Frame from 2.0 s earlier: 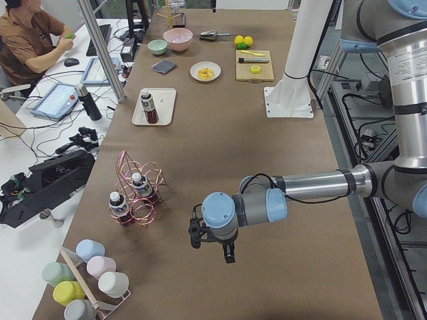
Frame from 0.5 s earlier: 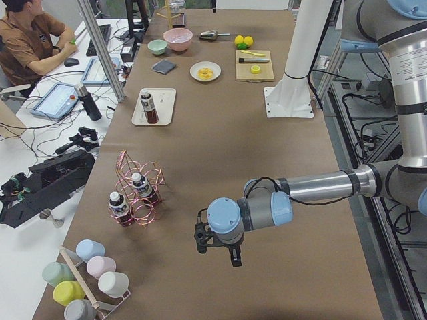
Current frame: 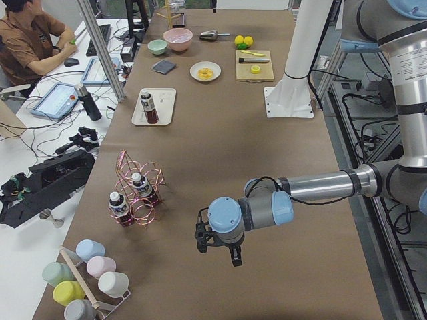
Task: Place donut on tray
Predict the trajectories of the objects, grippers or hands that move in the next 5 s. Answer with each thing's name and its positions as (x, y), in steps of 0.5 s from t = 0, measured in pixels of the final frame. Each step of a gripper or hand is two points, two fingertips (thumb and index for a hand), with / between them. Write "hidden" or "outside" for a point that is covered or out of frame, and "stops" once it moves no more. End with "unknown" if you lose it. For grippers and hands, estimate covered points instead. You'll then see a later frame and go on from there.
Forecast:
left gripper: outside outside outside outside outside (203, 32)/(204, 28) (203, 43)/(204, 39) (202, 54)/(204, 50) (202, 62)/(204, 58) (204, 64)/(204, 61) (204, 65)/(204, 63)

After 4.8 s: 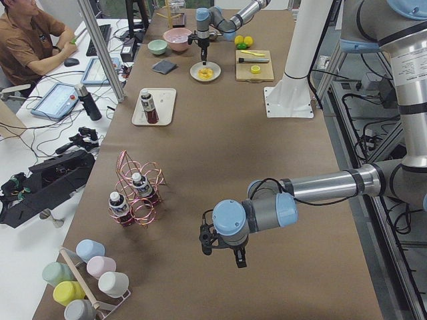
white round plate: (206, 71) (203, 72) (194, 69) (179, 75) (161, 86) (160, 93) (158, 100) stops
yellow donut: (206, 73) (203, 74) (193, 72) (178, 77) (159, 88) (157, 95) (156, 101) stops
left gripper: (204, 65)/(204, 63) (204, 65)/(205, 63) (198, 61)/(198, 59) (187, 67)/(188, 65) (173, 80)/(175, 78) (172, 87)/(174, 85) (170, 93)/(172, 91) (166, 91)/(174, 89) (167, 81)/(178, 79) (181, 58)/(189, 55) (194, 36)/(200, 31)

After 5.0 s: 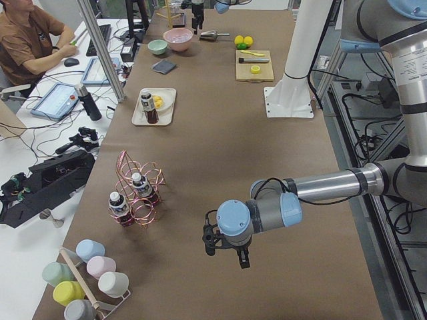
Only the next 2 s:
seated person's left hand (as seen in image): (72, 44)/(77, 47) (68, 50)/(74, 53) (65, 55)/(70, 59) (65, 57)/(71, 61) (66, 58)/(72, 62)

